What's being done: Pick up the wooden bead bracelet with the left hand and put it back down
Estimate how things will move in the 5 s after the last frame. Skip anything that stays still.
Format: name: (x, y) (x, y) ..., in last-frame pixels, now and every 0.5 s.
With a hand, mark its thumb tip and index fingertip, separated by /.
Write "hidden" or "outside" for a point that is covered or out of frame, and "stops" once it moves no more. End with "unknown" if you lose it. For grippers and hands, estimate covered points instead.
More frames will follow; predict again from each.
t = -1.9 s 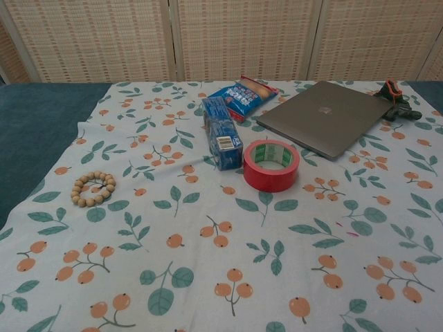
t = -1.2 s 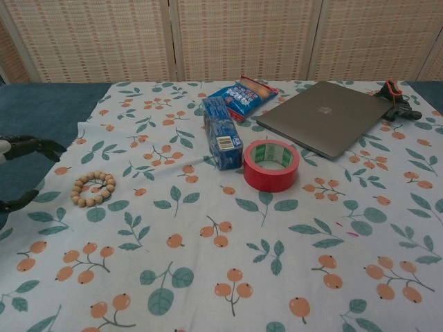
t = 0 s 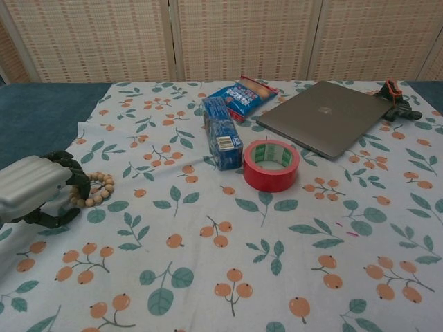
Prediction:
wooden bead bracelet: (91, 189) (73, 185) (50, 146) (53, 132) (46, 116) (47, 118) (64, 133) (73, 144) (76, 147) (83, 146) (83, 144)
five-fingered robot hand: (79, 210)/(84, 199) (75, 190)/(80, 187) (43, 149)/(51, 147) (45, 125)/(52, 124) (46, 102)/(51, 111) (52, 104)/(56, 116) (58, 99)/(73, 124) (69, 119)/(83, 133) (75, 131)/(86, 137) (80, 137)/(91, 138) (84, 134)/(93, 136)

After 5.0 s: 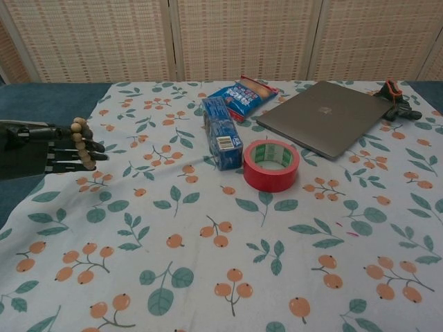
wooden bead bracelet: (83, 144) (81, 143) (79, 141) (81, 145) (82, 147) (81, 146) (82, 147) (83, 148) (75, 148) (97, 176) (115, 179)
five-fingered robot hand: (84, 134)/(93, 136) (78, 132)/(90, 133) (72, 124)/(87, 130) (73, 111)/(89, 136) (91, 140)/(91, 137) (82, 134)/(91, 137) (84, 138)/(92, 139) (85, 143)/(94, 141) (73, 158)/(90, 155) (80, 183)/(101, 183) (94, 189)/(110, 176)

